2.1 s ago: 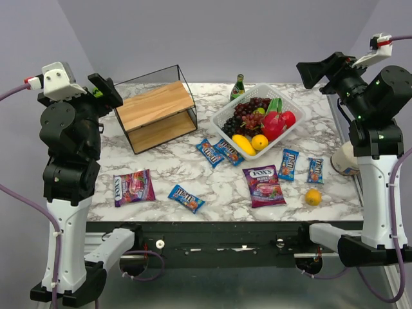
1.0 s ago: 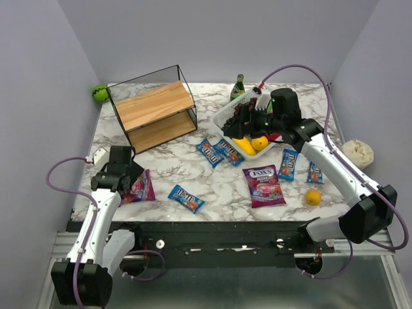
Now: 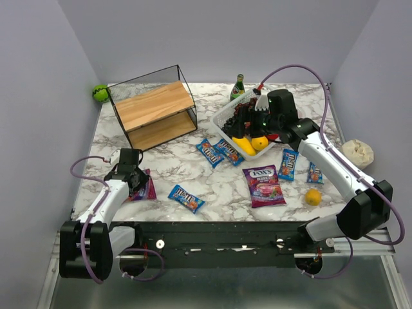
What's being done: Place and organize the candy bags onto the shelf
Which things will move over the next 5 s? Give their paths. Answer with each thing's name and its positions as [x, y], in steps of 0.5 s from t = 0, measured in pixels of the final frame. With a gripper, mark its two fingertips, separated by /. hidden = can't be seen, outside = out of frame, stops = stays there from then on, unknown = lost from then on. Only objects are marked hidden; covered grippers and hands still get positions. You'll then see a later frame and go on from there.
purple Fox's candy bag: [135, 187] [156, 182] [165, 181] [168, 180] [168, 179] [166, 171] [167, 165] [168, 164] [168, 162] [161, 147] [168, 119]
blue M&M's packet: [187, 199] [189, 201] [193, 206] stops
robot's left gripper: [143, 182]/[146, 180] [164, 177]/[164, 177] [166, 176]/[176, 171] [157, 192]/[164, 181] [158, 195]/[160, 190] [151, 176]/[151, 176] [147, 180]/[157, 170] [153, 182]/[159, 169] [157, 169]/[157, 169] [156, 141]/[156, 141] [165, 106]/[165, 106]
robot's right gripper: [228, 132]/[245, 131] [228, 133]/[244, 132] [227, 139]/[243, 139] [232, 142]/[249, 142] [235, 145]/[252, 144] [234, 144]/[252, 143] [234, 144]/[252, 143] [234, 144]/[252, 144] [235, 145]/[253, 145] [236, 140]/[254, 139] [237, 129]/[255, 128]

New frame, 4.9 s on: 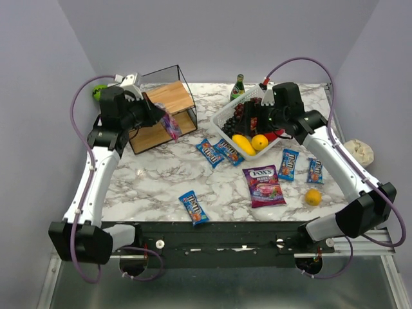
purple Fox's candy bag: [167, 122] [176, 101] [171, 103] [167, 103] [171, 99] [174, 97] stops
purple Fox's candy bag: [264, 186] [264, 186] [264, 186] [264, 186] [264, 186] [264, 186] [264, 186] [264, 186] [264, 186] [263, 187] [238, 188]
robot's left gripper: [164, 112]/[164, 112] [169, 90]/[169, 90] [154, 97]/[154, 97] [151, 100]/[151, 100] [158, 95]/[158, 95] [159, 94]/[159, 94] [154, 96]/[162, 94] [144, 86]/[161, 83] [185, 116]/[202, 116] [199, 143]/[215, 143] [188, 171]/[205, 169]
robot's right gripper: [237, 129]/[255, 127] [236, 125]/[255, 124] [236, 124]/[255, 123] [236, 126]/[255, 125] [237, 129]/[256, 129] [238, 130]/[257, 130] [240, 130]/[259, 131] [257, 139]/[277, 144] [270, 170]/[289, 178] [262, 185]/[275, 193] [236, 188]/[250, 195]

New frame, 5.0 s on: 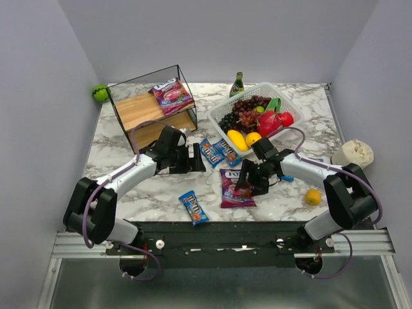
purple Fox's candy bag: [238, 188] [238, 188] [238, 188] [239, 188] [228, 178] [194, 146] [163, 117] [146, 102] [145, 108] [143, 108] [139, 109]
robot's left gripper: [188, 171]/[205, 169] [207, 181]/[224, 179] [224, 184]/[234, 178] [227, 185]/[228, 185] [223, 172]/[223, 172] [191, 143]/[191, 143] [153, 104]/[153, 104] [141, 92]/[141, 92] [132, 98]/[132, 98] [129, 103]/[129, 103] [120, 96]/[127, 91]
robot's right gripper: [236, 188]/[250, 195] [245, 184]/[261, 190] [249, 185]/[266, 190] [250, 186]/[267, 190] [252, 185]/[270, 189] [254, 180]/[273, 183] [254, 176]/[273, 178] [255, 174]/[275, 177] stops

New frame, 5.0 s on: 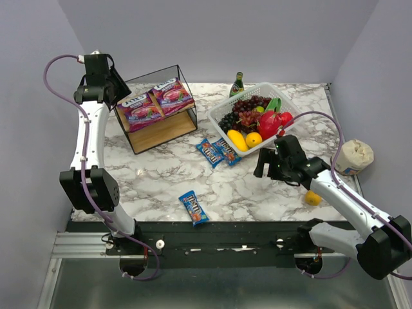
blue M&M's packet: [194, 208] [194, 208] [194, 208] [194, 208] [194, 208] [194, 208] [194, 208] [194, 208] [193, 208] [188, 208] [181, 195]
robot's left gripper: [120, 95]/[127, 91] [138, 103]/[147, 98] [135, 114]/[146, 111] [134, 109]/[144, 106] [135, 95]/[153, 90] [131, 100]/[154, 94] [143, 141]/[164, 135] [173, 189]/[187, 184] [180, 199]/[189, 195] [183, 193]/[183, 193] [174, 179]/[174, 179]
robot's right gripper: [256, 172]/[276, 175] [255, 173]/[275, 176] [255, 173]/[275, 176] [255, 173]/[275, 176] [257, 172]/[277, 176] [260, 169]/[280, 172] [254, 171]/[272, 172] [250, 176]/[267, 177] [250, 178]/[267, 180] stops

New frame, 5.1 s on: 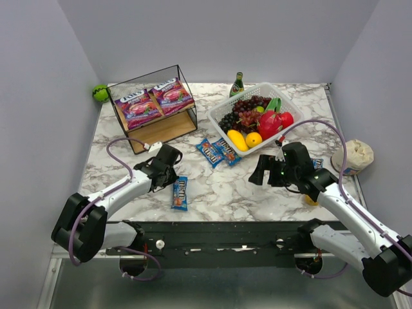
blue M&M's packet: [180, 193] [176, 191] [177, 190] [177, 190] [170, 181] [160, 158] [163, 138] [169, 138] [176, 140] stops
robot's left gripper: [172, 178]/[172, 178] [157, 180]/[170, 172] [169, 199]/[180, 191] [174, 200]/[179, 197] [171, 194]/[171, 194] [159, 165]/[159, 165] [162, 146]/[162, 146] [171, 136]/[173, 135] [168, 140]/[177, 135] [167, 151]/[177, 145] [149, 143]/[162, 137]
robot's right gripper: [250, 179]/[268, 180] [250, 179]/[268, 180] [249, 178]/[267, 179] [249, 178]/[267, 180] [249, 179]/[267, 180] [249, 179]/[267, 180] [249, 180]/[267, 181] [249, 180]/[266, 181] [249, 180]/[266, 181] [242, 176]/[258, 178] [192, 150]/[206, 159]

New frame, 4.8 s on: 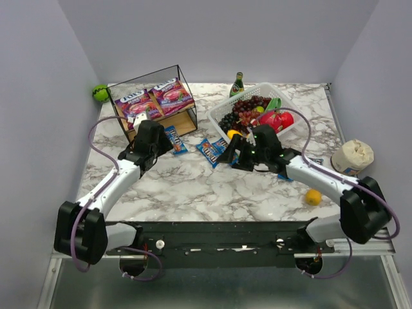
blue M&M's packet: [176, 140] [174, 140] [174, 140] [174, 140] [173, 136] [176, 127] [184, 122] stops
white basket of fruit: [255, 118] [255, 118] [255, 118] [255, 118] [256, 118] [259, 117] [265, 114] stops
robot's left gripper: [158, 148]/[170, 142] [129, 142]/[147, 135] [127, 149]/[147, 144] [130, 149]/[149, 143] [130, 148]/[150, 143] [131, 148]/[150, 142] [131, 148]/[151, 142] [131, 148]/[150, 142] [131, 148]/[151, 143] [134, 152]/[156, 146] [136, 154]/[158, 149]
robot's right gripper: [217, 160]/[231, 166] [175, 145]/[187, 157] [174, 143]/[180, 156] [180, 147]/[182, 154] [180, 145]/[180, 145] [182, 131]/[182, 131] [188, 125]/[188, 125] [187, 121]/[189, 129] [190, 129]/[194, 140] [202, 140]/[210, 154] [223, 162]/[232, 177]

